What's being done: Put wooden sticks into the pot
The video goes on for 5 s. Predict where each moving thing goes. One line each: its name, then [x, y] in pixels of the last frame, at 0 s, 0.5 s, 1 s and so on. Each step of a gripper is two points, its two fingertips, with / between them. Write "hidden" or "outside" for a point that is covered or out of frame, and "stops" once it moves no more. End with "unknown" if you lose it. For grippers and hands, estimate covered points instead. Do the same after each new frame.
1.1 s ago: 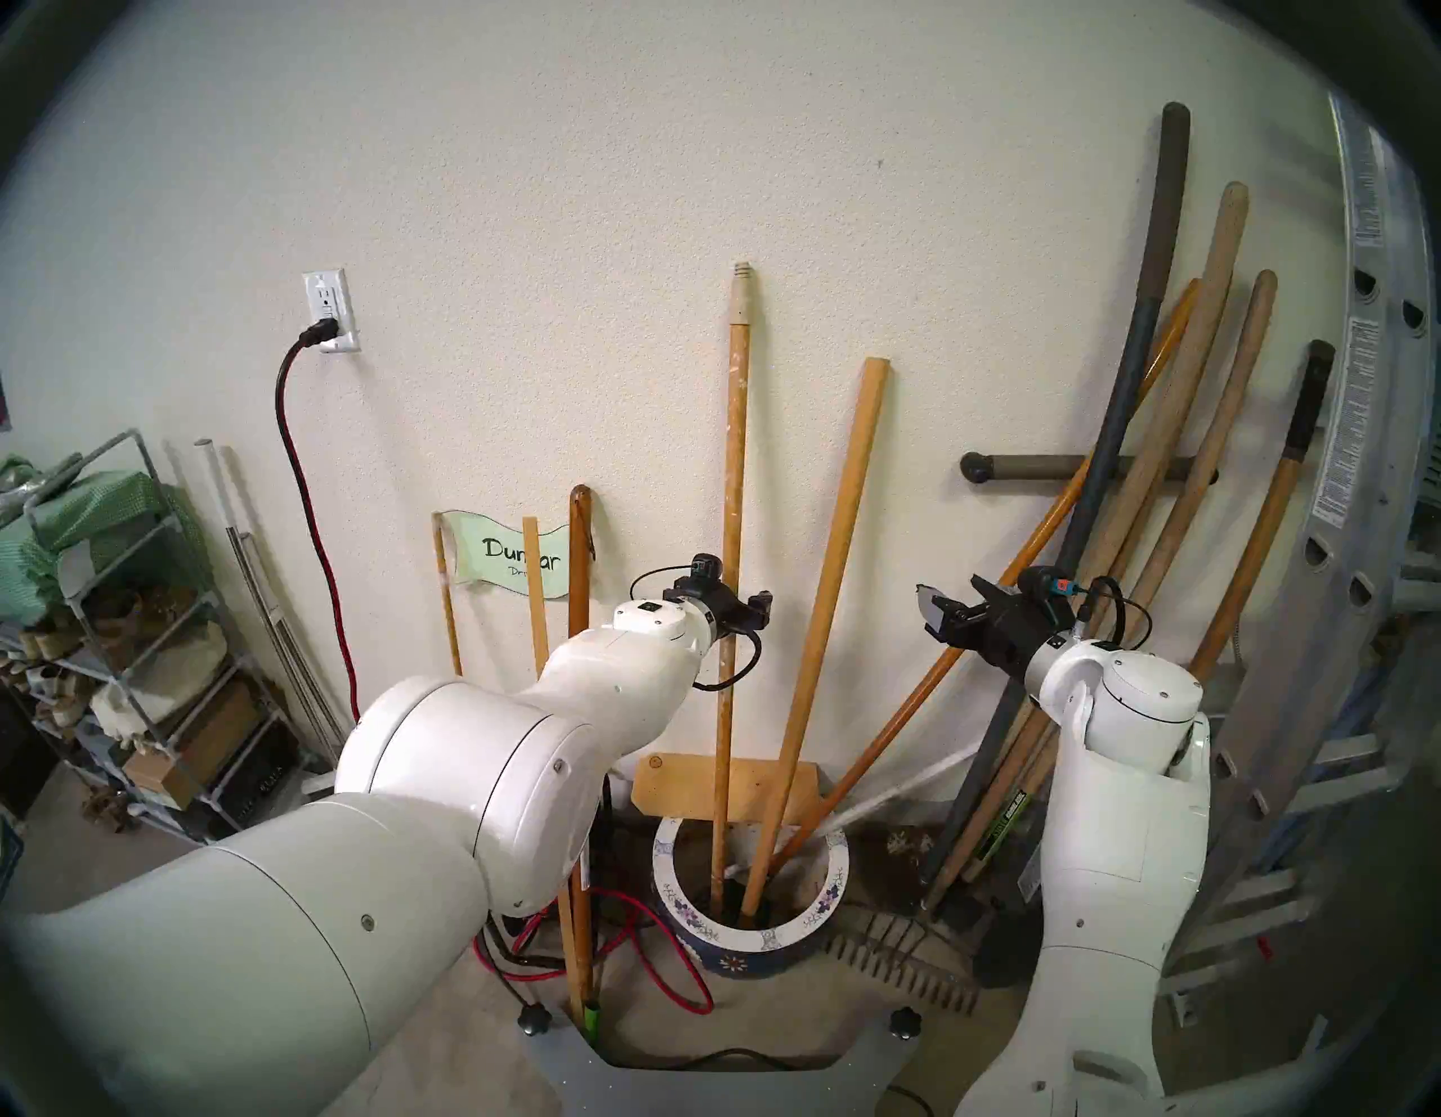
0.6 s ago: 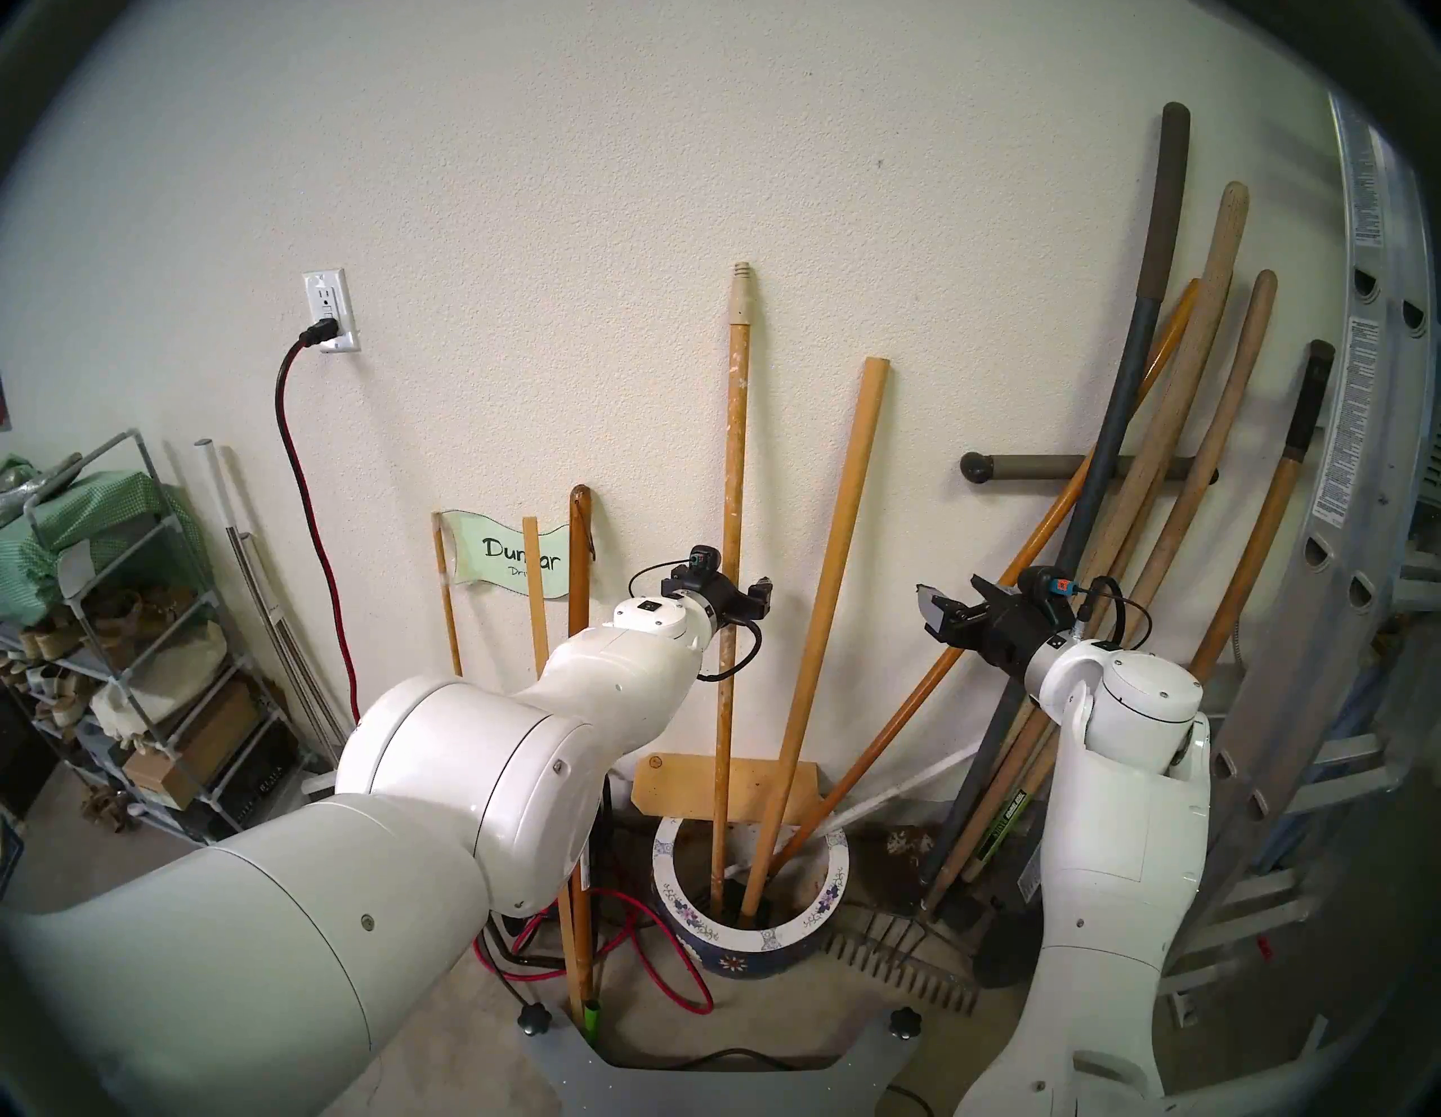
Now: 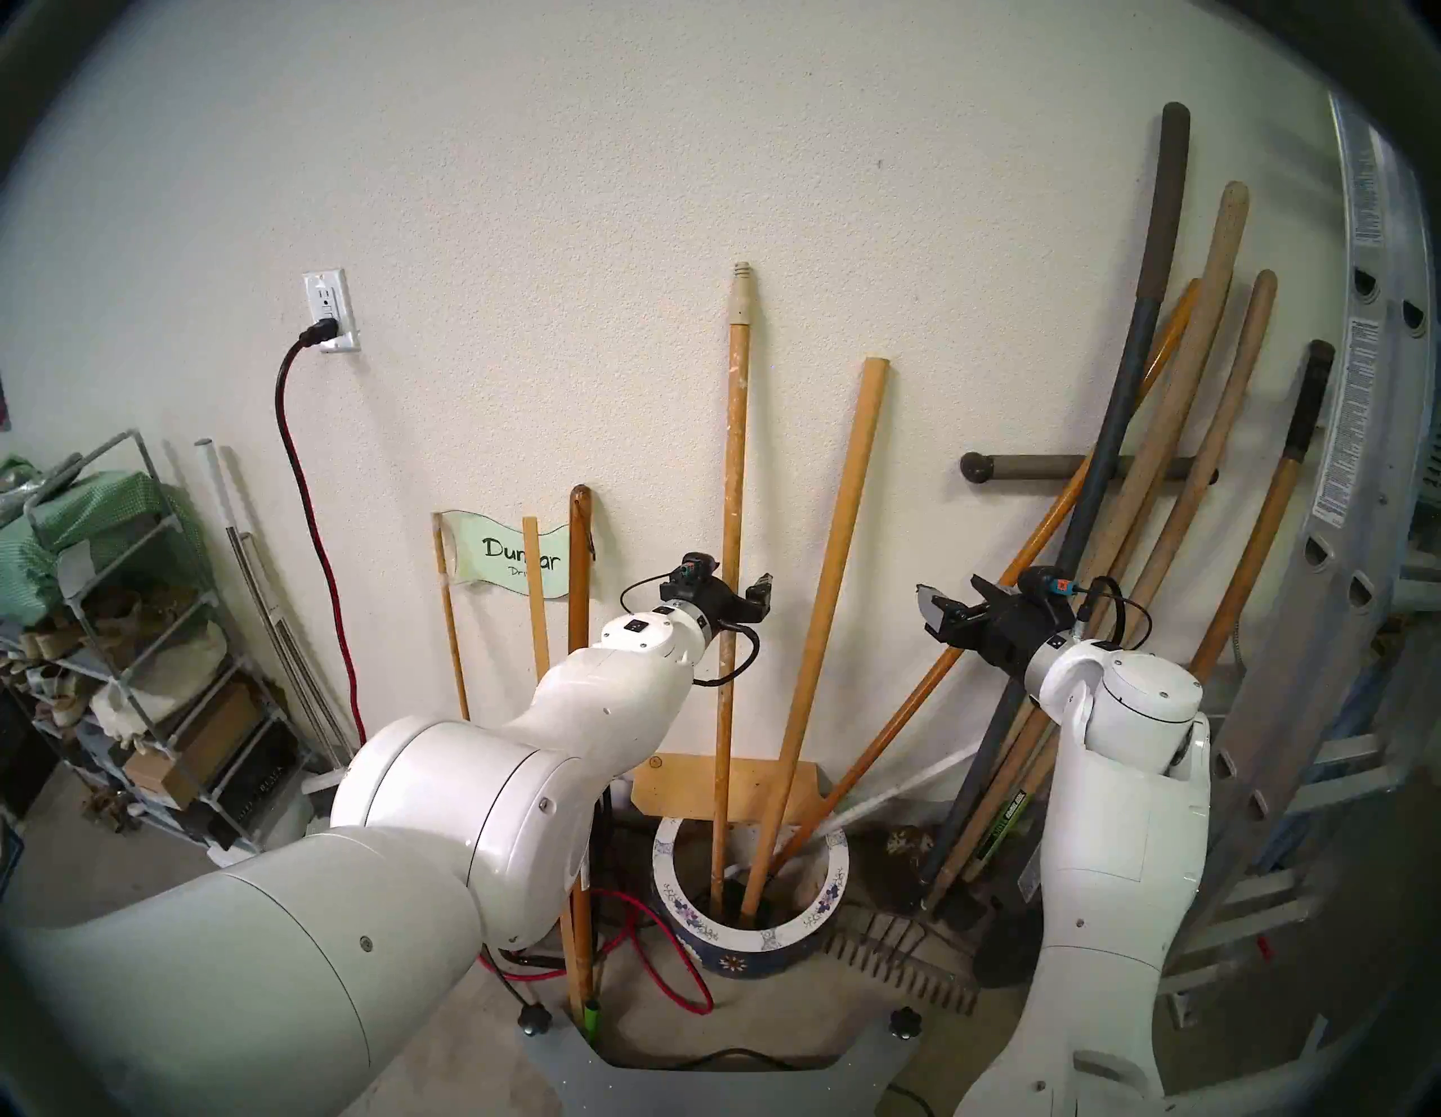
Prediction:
robot's left gripper: [717, 560]/[767, 570] [719, 563]/[768, 574] [721, 552]/[771, 564] [710, 558]/[760, 570] [704, 559]/[756, 570] [692, 551]/[747, 561] [676, 595]/[731, 605] [662, 649]/[719, 656] [644, 663]/[706, 668] [619, 685]/[686, 687] [593, 714]/[666, 711]

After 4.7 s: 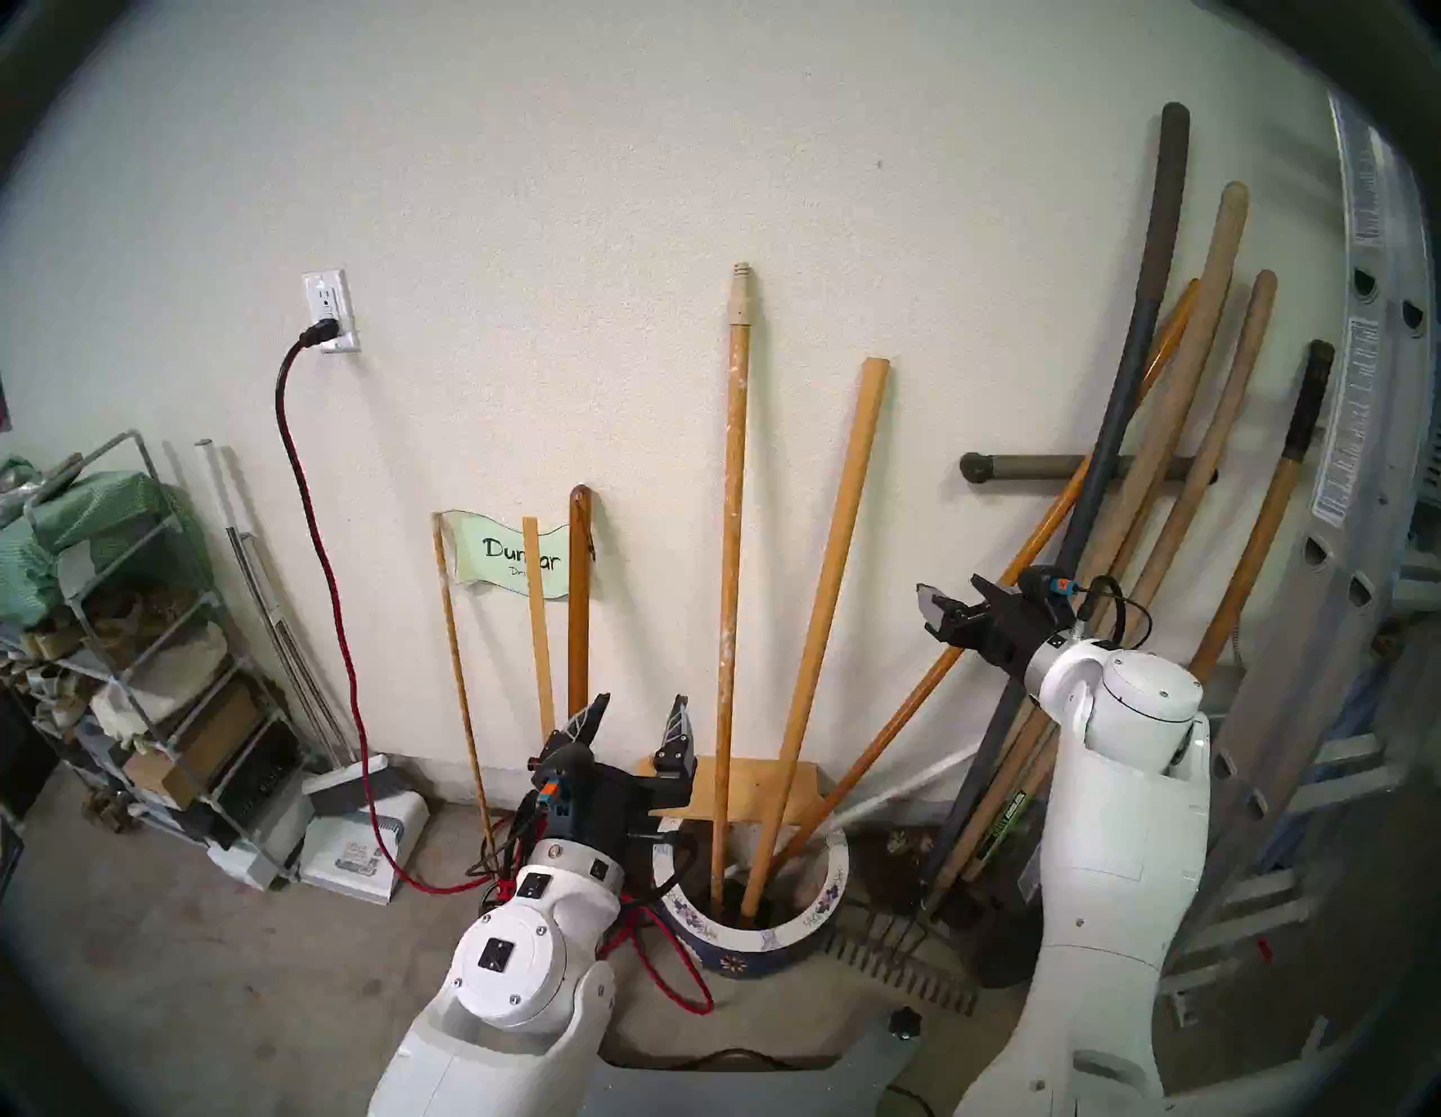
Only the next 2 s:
robot's left gripper: [606, 697]/[677, 697] [586, 725]/[662, 720] [583, 744]/[660, 738] stops

